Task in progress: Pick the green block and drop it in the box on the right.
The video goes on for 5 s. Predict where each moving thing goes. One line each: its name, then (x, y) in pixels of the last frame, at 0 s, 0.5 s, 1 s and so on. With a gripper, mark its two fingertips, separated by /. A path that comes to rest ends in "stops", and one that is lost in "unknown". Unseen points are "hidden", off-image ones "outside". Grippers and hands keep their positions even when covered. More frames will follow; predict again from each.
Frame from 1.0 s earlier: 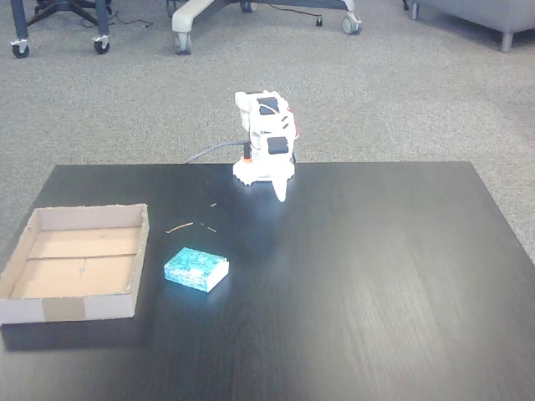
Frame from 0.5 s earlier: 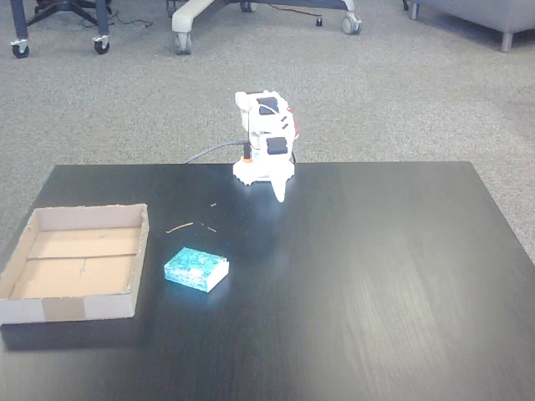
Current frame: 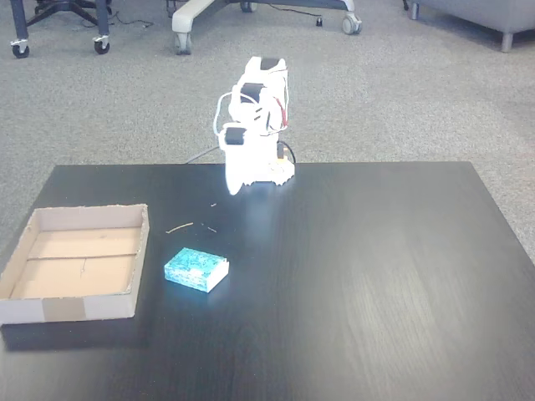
green and white block: (196, 269) (196, 269) (196, 269) (179, 244) (151, 201) (122, 159) (105, 207) (89, 255) stops
white robot gripper: (232, 194)/(235, 191) (170, 231)/(203, 232) (179, 260)/(206, 251) (165, 245)/(190, 237) (137, 199)/(160, 200) (110, 154)/(131, 164) (189, 159)/(200, 165) (268, 164)/(268, 166) (270, 177)/(270, 178) (271, 191)/(271, 190) (273, 202)/(272, 199)

